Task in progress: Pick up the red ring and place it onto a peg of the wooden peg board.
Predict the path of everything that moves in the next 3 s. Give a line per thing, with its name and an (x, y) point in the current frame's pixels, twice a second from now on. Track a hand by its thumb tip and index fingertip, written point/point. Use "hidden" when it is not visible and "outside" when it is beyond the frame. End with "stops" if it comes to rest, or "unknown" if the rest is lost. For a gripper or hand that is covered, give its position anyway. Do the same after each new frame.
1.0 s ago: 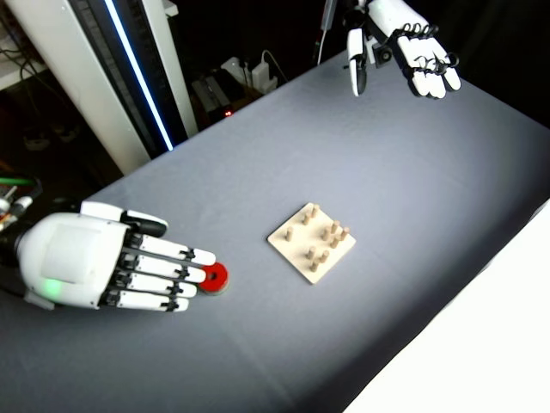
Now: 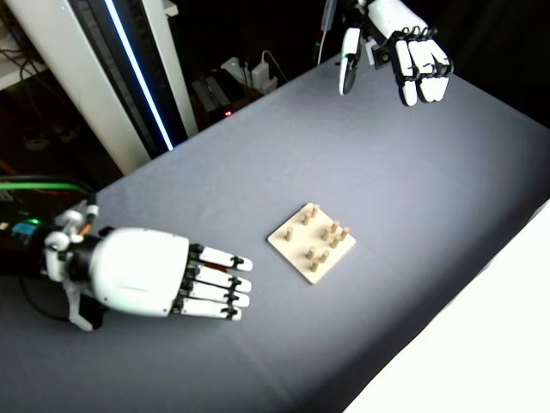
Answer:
left robot hand: (189, 261)/(250, 266) (201, 269)/(232, 275) (216, 250)/(245, 253) (249, 225)/(274, 224) (275, 224)/(298, 220) (284, 219)/(307, 215) (288, 222)/(309, 219)

